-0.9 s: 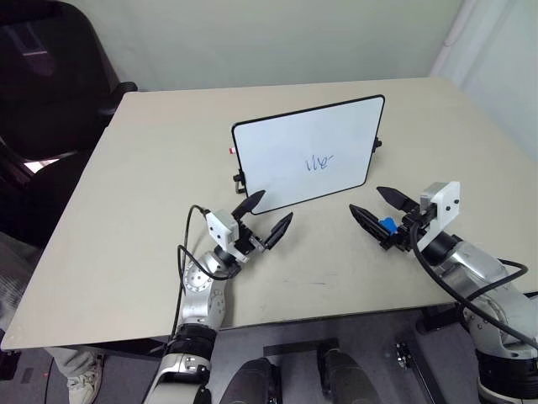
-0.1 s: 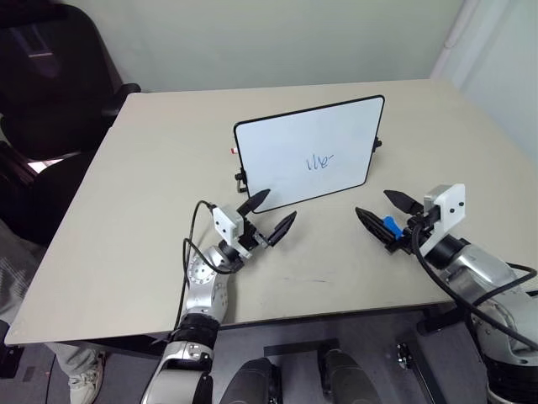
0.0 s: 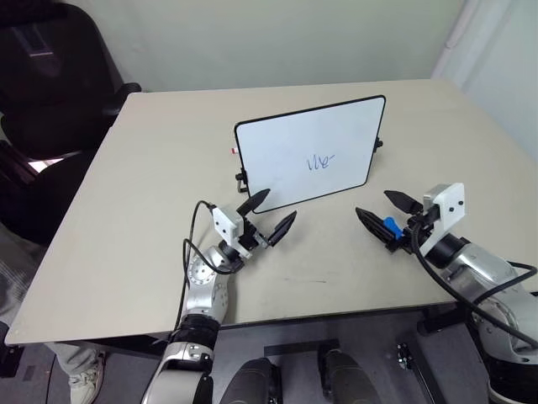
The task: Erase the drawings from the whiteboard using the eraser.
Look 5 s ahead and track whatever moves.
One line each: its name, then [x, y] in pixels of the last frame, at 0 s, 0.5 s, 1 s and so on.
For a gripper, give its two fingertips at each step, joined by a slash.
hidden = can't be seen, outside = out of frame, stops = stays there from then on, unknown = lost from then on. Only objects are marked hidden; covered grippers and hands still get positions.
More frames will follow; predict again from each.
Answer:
blue eraser: [394, 231] [394, 231] [394, 231] [394, 230] [378, 218] [325, 172] [311, 165] [315, 176] [314, 179] [309, 162] [310, 175]
right gripper: [356, 208]/[384, 191] [372, 223]/[399, 208] [389, 238]/[414, 225] [386, 243]/[406, 231] [378, 226]/[386, 221] [325, 183]/[334, 176] [311, 174]/[320, 167] [313, 182]/[322, 176] [313, 186]/[322, 179] [309, 170]/[318, 163] [310, 182]/[319, 176]

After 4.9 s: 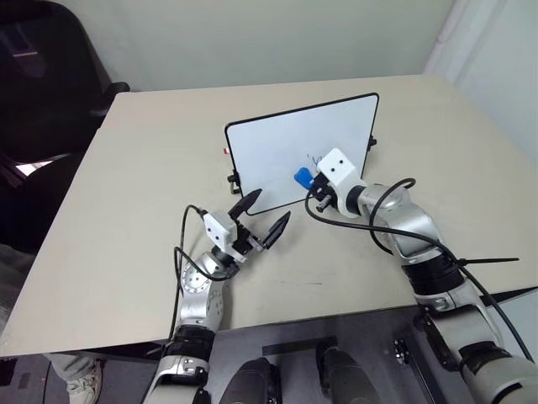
blue eraser: [308, 180] [319, 153] [319, 173] [323, 143] [325, 148] [326, 154] [321, 160] [309, 172] [303, 175] [336, 169] [374, 191]
right gripper: [308, 188]/[317, 181] [317, 161]/[326, 154] [317, 179]/[327, 173] [321, 151]/[330, 144] [323, 156]/[332, 149] [324, 162]/[333, 154] [318, 167]/[328, 160] [307, 179]/[316, 171] [301, 181]/[310, 174] [333, 176]/[342, 169] [372, 198]/[381, 190]

